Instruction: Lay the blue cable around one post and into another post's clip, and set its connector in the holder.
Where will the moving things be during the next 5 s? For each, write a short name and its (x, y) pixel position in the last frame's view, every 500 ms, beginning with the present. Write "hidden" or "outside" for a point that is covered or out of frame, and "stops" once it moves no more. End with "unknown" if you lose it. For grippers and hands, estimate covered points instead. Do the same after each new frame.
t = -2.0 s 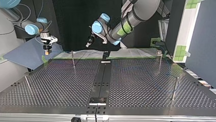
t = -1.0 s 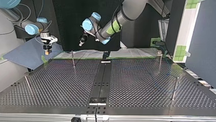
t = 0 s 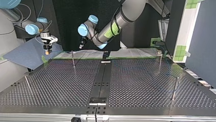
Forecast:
robot's left gripper: (81, 46) (83, 46) (83, 46) (84, 47) (84, 47) (86, 49) (86, 52) (85, 53) (88, 55) (96, 58) (103, 58)
robot's right gripper: (49, 52) (49, 52) (49, 52) (49, 52) (49, 52) (48, 52) (49, 52) (49, 52) (50, 52) (50, 53) (53, 54)

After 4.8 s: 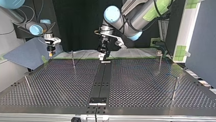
blue cable: (138, 67) (138, 67) (138, 67) (138, 67) (138, 67) (137, 67) (136, 67) (133, 68) (130, 70) (127, 69) (123, 68)
grey cable connector: (52, 54) (50, 54) (50, 54) (50, 54) (50, 54) (47, 56) (44, 58) (41, 62) (38, 64) (33, 64) (26, 64)
robot's left gripper: (100, 58) (107, 54) (112, 45) (116, 37) (119, 30) (120, 30) (119, 31) (120, 31) (121, 31) (122, 31) (123, 31)
robot's right gripper: (52, 54) (51, 55) (50, 54) (51, 54) (50, 54) (46, 56) (44, 58) (42, 62) (39, 64) (34, 63) (29, 65)

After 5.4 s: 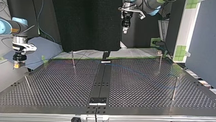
grey cable connector: (20, 65) (23, 67) (27, 69) (27, 69) (27, 69) (28, 68) (28, 68) (27, 69) (25, 69) (25, 71) (26, 71)
robot's right gripper: (20, 65) (22, 66) (27, 69) (26, 69) (28, 69) (28, 68) (28, 68) (27, 69) (25, 68) (25, 70) (25, 70)

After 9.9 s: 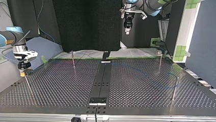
robot's right gripper: (26, 73) (27, 72) (27, 72) (27, 72) (27, 72) (25, 72) (24, 72) (21, 71) (17, 66) (13, 65) (18, 65)

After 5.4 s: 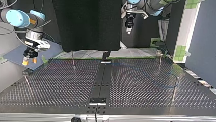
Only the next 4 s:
robot's left gripper: (128, 32) (126, 36) (128, 36) (129, 36) (130, 36) (130, 36) (131, 36) stops
robot's right gripper: (30, 62) (52, 51) (68, 47) (82, 44) (90, 42) (90, 42) (95, 38) stops

